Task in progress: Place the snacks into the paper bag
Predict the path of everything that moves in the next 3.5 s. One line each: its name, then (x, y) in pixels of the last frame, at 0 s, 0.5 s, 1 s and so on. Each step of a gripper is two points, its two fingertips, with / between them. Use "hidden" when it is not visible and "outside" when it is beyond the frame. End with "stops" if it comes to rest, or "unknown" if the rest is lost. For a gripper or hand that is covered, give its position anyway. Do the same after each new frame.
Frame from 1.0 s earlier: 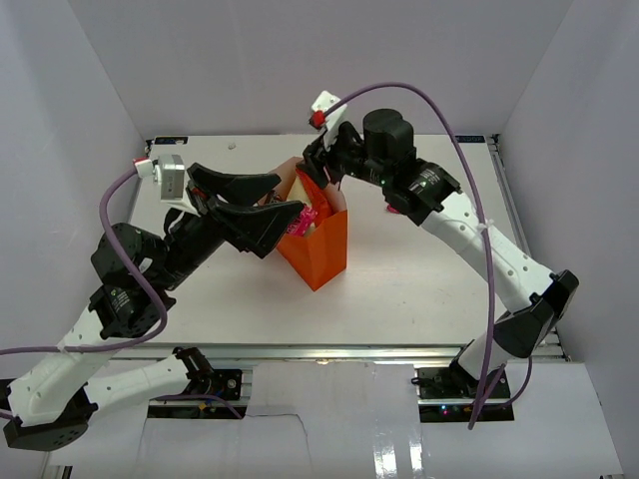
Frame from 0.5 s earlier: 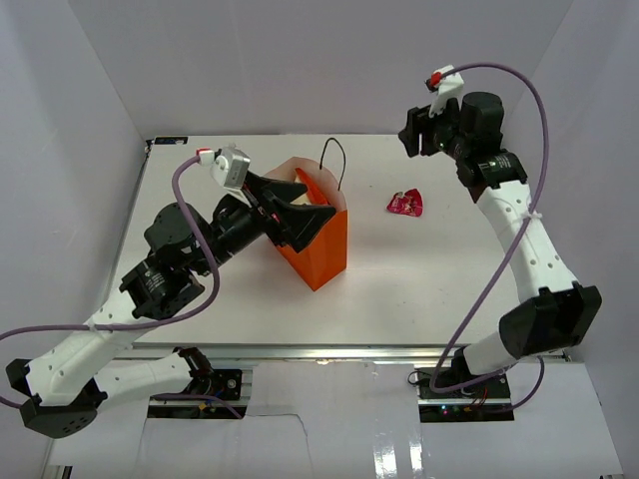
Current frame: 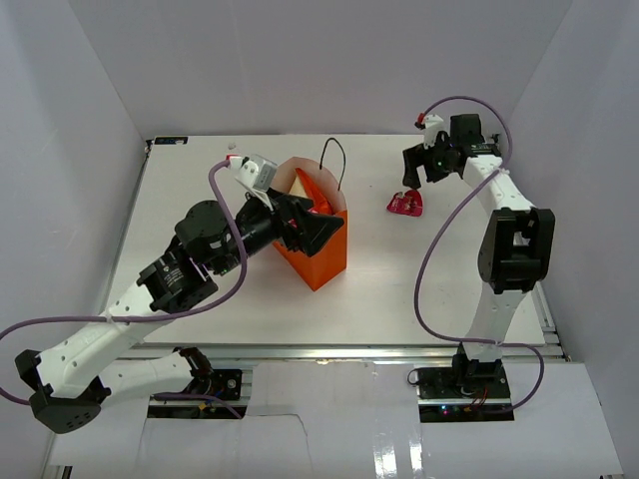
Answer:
red snack packet: (405, 204) (405, 204) (401, 207) (405, 196) (325, 154) (285, 170) (281, 197) (279, 200)
robot's left gripper: (314, 201)/(342, 218) (313, 210)/(342, 222) (320, 214)/(350, 225) (319, 209)/(349, 221) (300, 173)/(331, 193) (267, 181)/(294, 204) (279, 185)/(309, 207) (267, 197)/(301, 214)
robot's right gripper: (404, 183)/(428, 171) (402, 201)/(418, 185) (406, 205)/(409, 202) (412, 200)/(412, 200) (333, 148)/(333, 147) (291, 169)/(291, 168) (299, 167)/(318, 133) (440, 152)/(478, 140)

